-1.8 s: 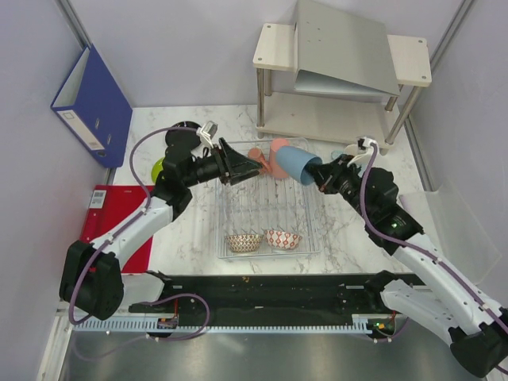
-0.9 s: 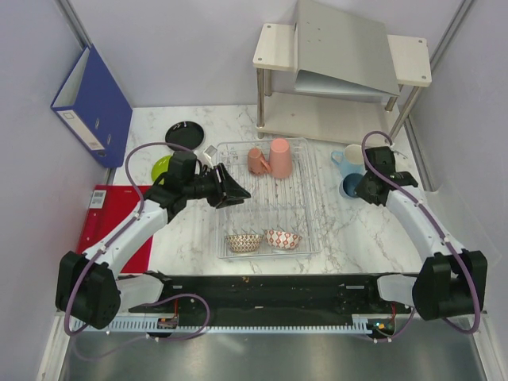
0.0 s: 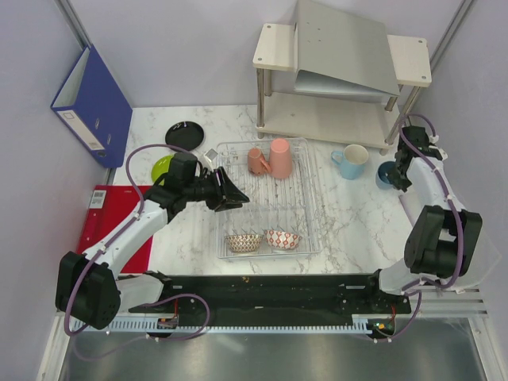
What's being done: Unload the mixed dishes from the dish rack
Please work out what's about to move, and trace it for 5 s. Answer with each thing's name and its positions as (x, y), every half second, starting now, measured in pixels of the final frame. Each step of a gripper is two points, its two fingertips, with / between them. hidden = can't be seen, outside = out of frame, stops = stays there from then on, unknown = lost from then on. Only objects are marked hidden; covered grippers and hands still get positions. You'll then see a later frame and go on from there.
dark blue cup: (387, 175) (384, 168) (380, 165) stops
tall pink cup: (280, 159) (280, 159) (280, 159) (280, 159) (280, 159) (280, 159) (280, 159) (280, 159) (280, 159) (276, 156) (266, 163)
robot's left gripper: (242, 204)/(248, 200) (242, 206)/(248, 201) (242, 207)/(249, 202) (243, 207)/(249, 203) (242, 204)/(249, 199) (235, 177)/(250, 172) (227, 194)/(248, 188) (224, 198)/(245, 193) (224, 201)/(244, 195) (225, 200)/(244, 195) (233, 191)/(246, 188)
robot's right gripper: (396, 187)/(396, 187) (392, 179)/(392, 179) (387, 173)/(389, 176) (383, 161)/(394, 175) (355, 151)/(369, 166) (290, 167)/(314, 166) (279, 158)/(305, 155) (270, 151)/(296, 148) (274, 154)/(291, 151) (281, 140)/(300, 139) (269, 165)/(281, 167)

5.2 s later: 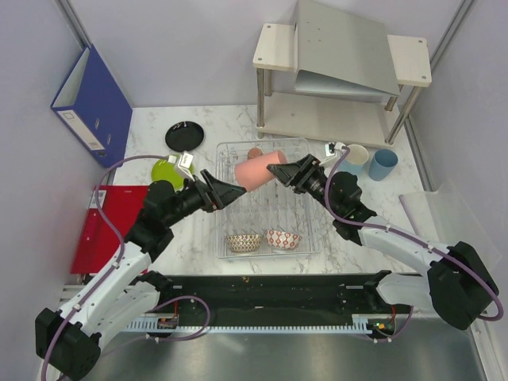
tall pink cup: (260, 171) (253, 165) (252, 173) (243, 173) (186, 137) (146, 133) (139, 142) (139, 150) (140, 148) stops
robot's left gripper: (234, 191)/(245, 189) (234, 187)/(244, 185) (231, 178)/(239, 179) (236, 177)/(236, 177) (189, 129)/(189, 129) (149, 123)/(149, 123) (143, 132)/(143, 132) (143, 142)/(145, 140) (139, 143)/(151, 133) (144, 116)/(164, 100) (203, 147)/(228, 139)
robot's right gripper: (270, 166)/(278, 169) (268, 163)/(269, 166) (267, 170)/(267, 173) (260, 175)/(263, 179) (285, 176)/(306, 180) (299, 183)/(322, 186) (300, 187)/(325, 188) (298, 189)/(323, 190) (297, 192)/(321, 193) (294, 191)/(318, 192) (266, 177)/(289, 173)

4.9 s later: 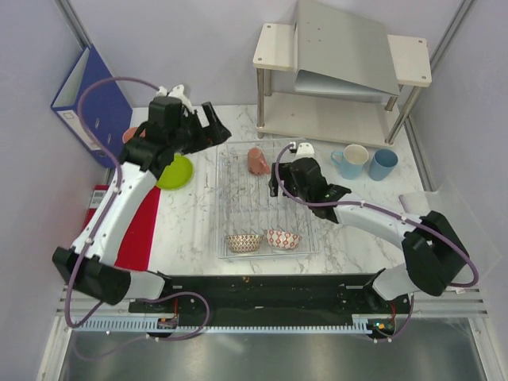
small pink mug: (257, 161) (257, 161) (257, 161) (257, 161) (257, 153) (256, 140) (253, 149) (250, 160) (237, 169) (198, 156) (145, 172)
robot's left gripper: (205, 141)/(230, 133) (201, 161)/(224, 155) (201, 167)/(224, 163) (203, 172)/(226, 168) (203, 175)/(226, 171) (202, 177)/(225, 171) (225, 172)/(234, 169) (235, 171)/(239, 170) (240, 171)/(240, 171) (207, 152)/(208, 151) (154, 166)/(155, 164)
robot's right gripper: (271, 183)/(294, 180) (252, 167)/(272, 160) (258, 172)/(272, 165) (263, 173)/(270, 169) (264, 174)/(266, 172) (262, 154)/(265, 153) (262, 172)/(263, 172) (253, 178)/(253, 179) (240, 191)/(240, 191) (251, 174)/(264, 173) (269, 188)/(286, 186)

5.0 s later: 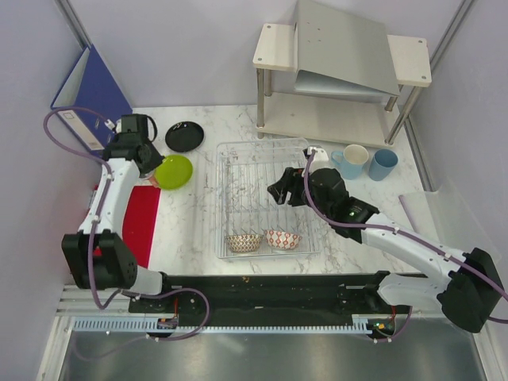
small pink mug: (146, 172) (127, 164) (133, 174) (136, 178) (133, 173) (133, 175) (134, 185) (136, 188) (134, 189) (134, 187) (130, 179)
robot's left gripper: (154, 165)/(155, 164) (136, 159)/(137, 158) (143, 173)/(144, 172) (143, 175)/(146, 173) (141, 170)/(142, 169) (140, 170)/(141, 169) (139, 187)/(149, 177) (134, 180)/(144, 170) (142, 178)/(142, 178) (139, 176)/(139, 176) (137, 169)/(137, 169)
robot's right gripper: (269, 188)/(286, 186) (274, 190)/(291, 187) (273, 193)/(290, 190) (272, 194)/(289, 191) (273, 198)/(290, 195) (272, 198)/(289, 195) (270, 199)/(287, 196) (270, 199)/(286, 196) (270, 200)/(287, 197) stops

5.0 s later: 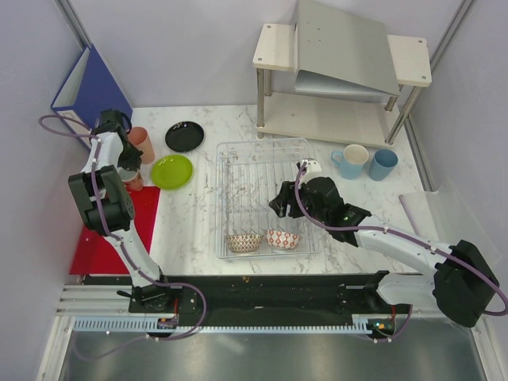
robot's left gripper: (137, 169)/(137, 169) (135, 177)/(142, 171) (128, 169)/(136, 161) (189, 152)/(207, 144) (251, 192)/(262, 196) (255, 221)/(262, 232) (272, 223)/(278, 233) (283, 223)/(287, 234) (256, 198)/(269, 208) (243, 190)/(258, 198) (244, 202)/(258, 209)
robot's right gripper: (271, 203)/(287, 200) (270, 206)/(287, 203) (270, 204)/(286, 201) (272, 200)/(289, 197) (291, 185)/(311, 182) (293, 190)/(312, 186) (291, 194)/(309, 189) (290, 198)/(307, 193) (295, 215)/(306, 209) (285, 234)/(293, 226) (281, 239)/(288, 232)

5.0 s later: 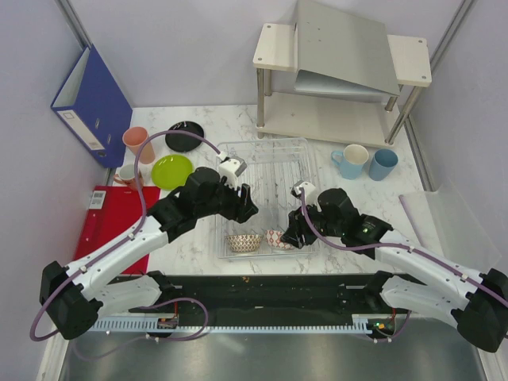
red and white patterned bowl: (283, 240) (282, 243) (284, 245) (292, 255) (294, 256) (291, 253) (287, 247) (285, 241) (285, 241) (280, 219) (311, 190)
brown patterned bowl: (244, 243) (244, 245) (245, 245) (252, 249) (253, 250) (250, 248) (246, 243) (240, 238) stops
clear wire dish rack: (268, 198) (268, 201) (272, 202) (282, 208) (284, 210) (282, 208) (277, 204) (271, 198) (273, 199) stops
robot's left gripper: (243, 202)/(257, 209) (247, 205)/(259, 213) (249, 207)/(262, 214) (251, 209)/(263, 216) (254, 211)/(265, 217) (254, 194)/(261, 195) (250, 186)/(255, 185) (243, 182)/(247, 180) (247, 176)/(252, 174) stops
robot's right gripper: (281, 239)/(288, 232) (275, 234)/(275, 234) (274, 242)/(280, 236) (280, 249)/(281, 248) (281, 250)/(282, 249) (281, 248)/(281, 247) (276, 240)/(277, 239) (271, 229)/(272, 228) (274, 232)/(275, 232) (269, 221)/(269, 220) (291, 184)/(291, 184)

